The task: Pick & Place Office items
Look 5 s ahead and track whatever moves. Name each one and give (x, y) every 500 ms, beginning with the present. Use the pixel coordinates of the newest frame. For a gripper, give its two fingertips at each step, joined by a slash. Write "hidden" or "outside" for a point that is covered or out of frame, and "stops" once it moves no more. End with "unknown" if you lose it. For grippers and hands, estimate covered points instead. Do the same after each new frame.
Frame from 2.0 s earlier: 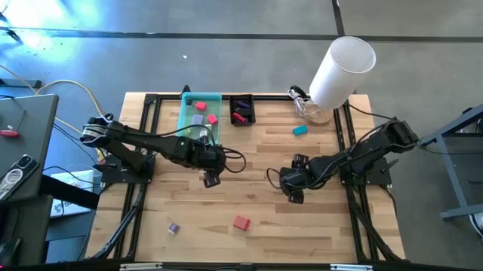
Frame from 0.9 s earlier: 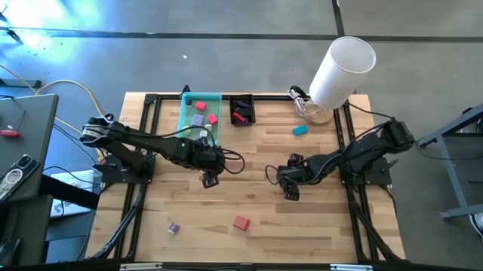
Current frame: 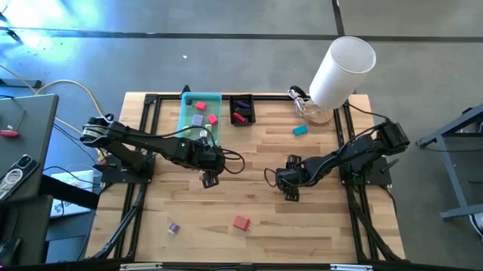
dark blue block: hidden hidden hidden (244, 129) (244, 121) (243, 110) (243, 103) stops
robot's left gripper: (213, 157)/(217, 169) (213, 156)/(217, 168) (201, 163)/(203, 176) (189, 168)/(191, 180) (188, 167)/(189, 179) (188, 166)/(189, 178) (189, 166)/(191, 179) (189, 169)/(190, 181) (190, 171)/(190, 184) (191, 169)/(191, 182) (198, 166)/(198, 179)
robot's right gripper: (285, 186)/(286, 174) (281, 187)/(282, 174) (269, 175)/(270, 162) (246, 145)/(248, 132) (234, 114)/(238, 102) (238, 110)/(244, 100) (239, 108)/(246, 100) (240, 106)/(247, 99) (238, 107)/(247, 98) (245, 120)/(251, 108) (277, 147)/(284, 136)

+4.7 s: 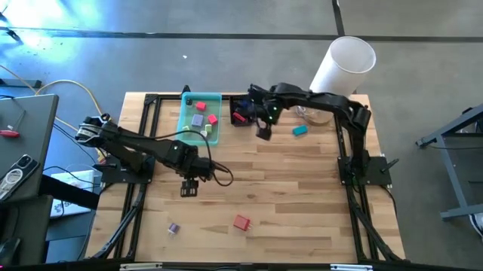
teal block: (300, 130) hidden hidden hidden hidden hidden hidden hidden hidden (260, 132) (248, 104)
robot's left gripper: (196, 169)/(195, 182) (198, 166)/(198, 179) (200, 166)/(200, 178) (203, 162)/(204, 175) (203, 162)/(204, 175) (203, 162)/(204, 175) (205, 163)/(206, 175) (205, 164)/(206, 176) (214, 153)/(217, 165) stops
robot's right gripper: (260, 136)/(265, 124) (287, 145)/(295, 133) (297, 150)/(305, 139) (304, 138)/(302, 123) (301, 138)/(298, 124) (302, 138)/(299, 126) (302, 138)/(301, 131) (301, 138)/(303, 132) (287, 143)/(289, 137) (255, 147)/(257, 140) (246, 110)/(249, 104)

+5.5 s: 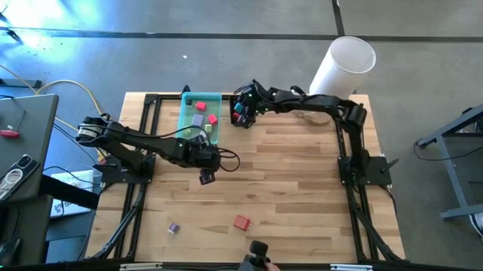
teal block: (239, 108) hidden hidden (246, 116) stops
robot's left gripper: (210, 153)/(213, 165) (209, 153)/(212, 165) (202, 159)/(204, 171) (184, 187)/(189, 198) (168, 207)/(179, 214) (170, 221)/(179, 229) (170, 223)/(180, 231) (171, 228)/(179, 235) (177, 215)/(181, 220) (193, 155)/(196, 160) (189, 117)/(193, 119)
robot's right gripper: (240, 113)/(242, 108) (242, 112)/(246, 107) (238, 115)/(242, 108) (231, 145)/(233, 136) (230, 162)/(231, 153) (227, 173)/(228, 163) (227, 181)/(228, 172) (229, 187)/(229, 177) (235, 197)/(234, 187) (247, 196)/(247, 186) (248, 191)/(248, 182)

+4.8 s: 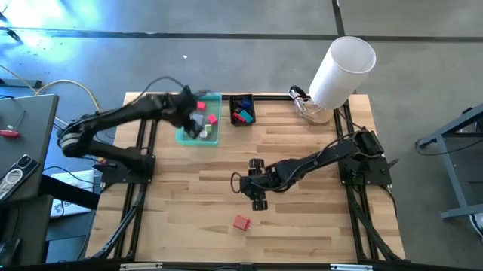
large red block: (241, 223) (241, 223) (241, 223) (241, 223) (241, 223) (241, 223) (241, 223) (241, 223) (241, 223) (241, 220) (243, 193)
robot's left gripper: (189, 123)/(193, 127) (188, 119)/(193, 121) (188, 115)/(194, 118) (188, 118)/(194, 122) (203, 162)/(206, 170) (214, 193)/(213, 204) (224, 196)/(222, 214) (235, 208)/(232, 227) (245, 214)/(241, 233) (244, 214)/(244, 224) (247, 192)/(247, 202)
robot's right gripper: (247, 191)/(247, 182) (247, 188)/(247, 179) (247, 185)/(246, 176) (248, 185)/(248, 176) (258, 190)/(259, 181) (261, 200)/(263, 191) (265, 210)/(266, 200) (270, 220)/(270, 210) (276, 229)/(275, 218) (281, 233)/(279, 222) (278, 205)/(279, 195)

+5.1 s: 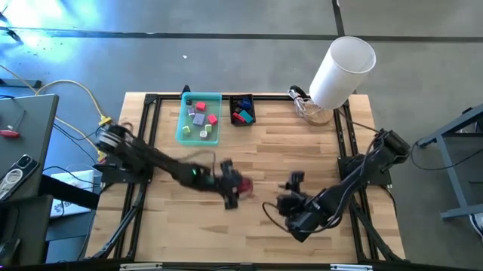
large red block: (244, 186) (223, 152) (203, 119) (193, 103) hidden (199, 119) stops
robot's left gripper: (246, 180)/(247, 191) (209, 115)/(215, 122) (193, 107)/(199, 112) (189, 102)/(196, 106) (196, 109)/(202, 113) (197, 114)/(206, 122) (195, 103)/(205, 113) (200, 113)/(209, 122) (193, 124)/(197, 130) (179, 121)/(179, 121) (177, 130)/(177, 130)
robot's right gripper: (277, 196)/(278, 186) (274, 166)/(278, 157) (276, 163)/(281, 154) (273, 165)/(278, 157) (271, 162)/(276, 154) (271, 166)/(275, 158) (271, 166)/(275, 158) (271, 166)/(275, 157) (280, 158)/(281, 157) (294, 157)/(294, 157) (296, 164)/(296, 164)

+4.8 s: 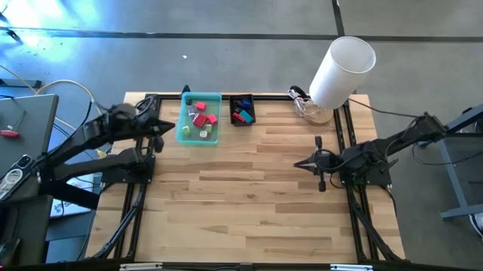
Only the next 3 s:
robot's left gripper: (176, 124)/(176, 124) (177, 131)/(177, 131) (184, 135)/(184, 135) (191, 143)/(191, 143) (194, 151)/(194, 151) stops
robot's right gripper: (293, 165)/(293, 165) (301, 168)/(301, 168) (301, 173)/(301, 173) (301, 172)/(301, 172) (300, 166)/(300, 166) stops

